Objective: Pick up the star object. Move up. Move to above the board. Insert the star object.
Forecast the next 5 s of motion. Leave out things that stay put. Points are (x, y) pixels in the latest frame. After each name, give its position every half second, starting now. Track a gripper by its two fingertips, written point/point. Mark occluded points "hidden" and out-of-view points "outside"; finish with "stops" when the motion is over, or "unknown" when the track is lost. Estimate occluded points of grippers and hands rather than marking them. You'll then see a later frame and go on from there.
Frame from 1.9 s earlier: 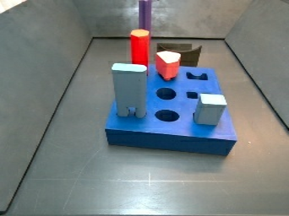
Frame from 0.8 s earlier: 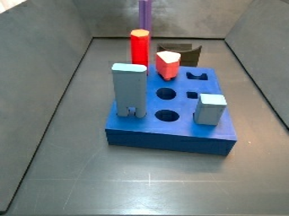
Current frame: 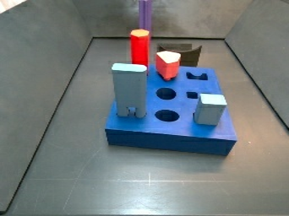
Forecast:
purple star peg: (145, 22) (145, 22) (146, 22) (147, 22) (147, 21) (148, 14) (144, 8) (141, 4) (139, 1) stops
gripper: outside/(137, 2) (157, 11)/(137, 14) (151, 15)/(142, 16) (151, 15)/(142, 16) (152, 14)/(143, 16) (153, 3)/(143, 4) outside outside outside outside outside

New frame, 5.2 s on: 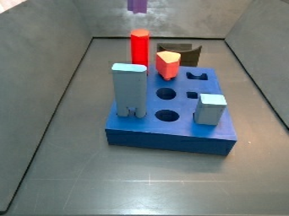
purple star peg: (137, 4) (137, 6) (136, 11) (132, 22) (131, 35) (131, 49) (133, 54) (137, 54) (140, 54) (136, 55) (134, 56)
gripper: outside outside outside outside (139, 32)/(118, 33) (141, 45)/(121, 45) (142, 46)/(122, 47) (150, 46)/(130, 47) (150, 45)/(131, 48) (146, 47)/(126, 49) (144, 48)/(124, 50)

